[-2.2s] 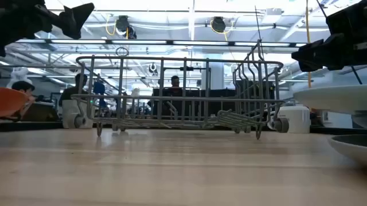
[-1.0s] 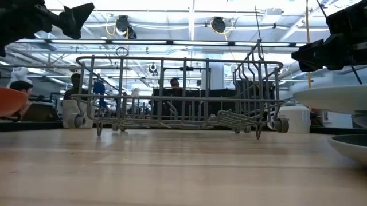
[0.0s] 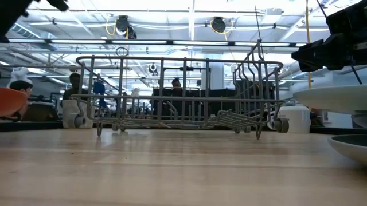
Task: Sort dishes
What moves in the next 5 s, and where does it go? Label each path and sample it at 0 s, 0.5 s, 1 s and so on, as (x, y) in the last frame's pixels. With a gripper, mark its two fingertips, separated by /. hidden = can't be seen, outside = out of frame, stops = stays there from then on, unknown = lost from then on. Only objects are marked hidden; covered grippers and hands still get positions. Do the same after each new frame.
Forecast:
robot's left gripper: outside outside outside outside outside outside outside outside outside (326, 50)/(300, 77) (337, 78)/(313, 104)

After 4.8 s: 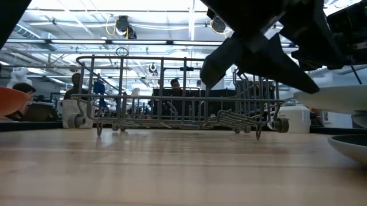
pale green plate: (354, 99) (354, 99) (354, 99) (353, 95) (349, 92) (341, 42) (318, 20) hidden hidden hidden hidden
robot's left gripper: (338, 63)/(315, 89) (339, 90)/(317, 116) (346, 89)/(326, 114) (334, 100)/(333, 102) (327, 94)/(327, 94) (314, 40)/(314, 40) outside outside outside outside outside
robot's right gripper: (292, 56)/(291, 56) (292, 56)/(291, 56) (292, 56)/(291, 56) (292, 56)/(291, 56) (292, 56)/(291, 56) (292, 56)/(291, 56) (289, 34)/(289, 34) (290, 24)/(290, 25) (290, 25)/(290, 25) stops

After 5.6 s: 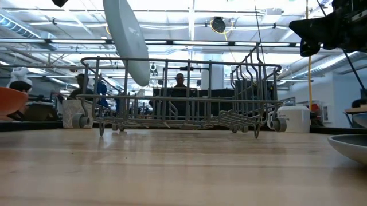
pale green plate: (126, 33) (137, 34) (147, 34) (164, 42) (181, 49) (181, 49) (177, 48) (176, 55) (178, 60) (183, 66) (190, 67)
robot's left gripper: outside outside outside (167, 7)/(167, 7) (175, 9)/(175, 9) (169, 5)/(169, 5) (164, 10)/(164, 10) (164, 12)/(164, 12) (165, 15)/(166, 14) (172, 18)/(175, 14) (181, 12)/(183, 8)

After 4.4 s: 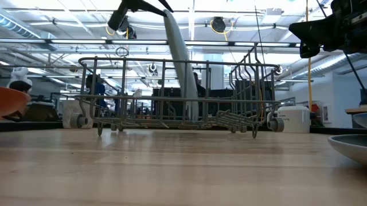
pale green plate: (182, 65) (190, 67) (190, 67) (168, 76) (151, 88) (147, 90) (147, 90) (155, 89) (162, 88) (175, 81) (165, 92)
gray wire dish rack: (179, 94) (179, 94) (179, 94) (179, 94) (179, 94) (179, 94) (179, 94) (187, 95) (194, 95) (200, 95) (200, 95)
robot's left gripper: (171, 18)/(173, 14) (180, 14)/(183, 9) (184, 10)/outside outside outside (104, 33)/(115, 20) (73, 62)/(73, 61) (86, 83)/(87, 83) (112, 71)/(112, 71) (132, 48)/(132, 48) (132, 41)/(132, 41)

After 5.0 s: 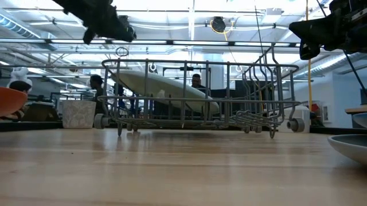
pale green plate: (165, 92) (165, 92) (168, 88) (175, 82) (182, 77) (192, 72) (203, 69) (211, 69) stops
robot's left gripper: (132, 41)/(132, 41) (101, 81)/(101, 81) (118, 90)/(118, 90) (137, 74)/(137, 74) (155, 49)/(155, 49) (174, 51)/(174, 51) (196, 46)/(196, 46) (208, 47)/(208, 47) (204, 48)/(206, 47) (187, 41)/(189, 39) outside

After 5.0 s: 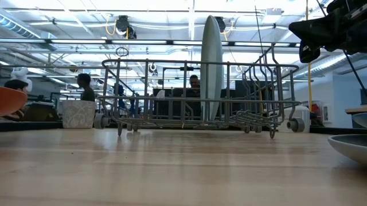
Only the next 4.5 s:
robot's right gripper: (290, 29)/(289, 29) (286, 33)/(286, 34) (286, 33)/(286, 34) (286, 33)/(286, 34) (285, 35)/(284, 36) stops

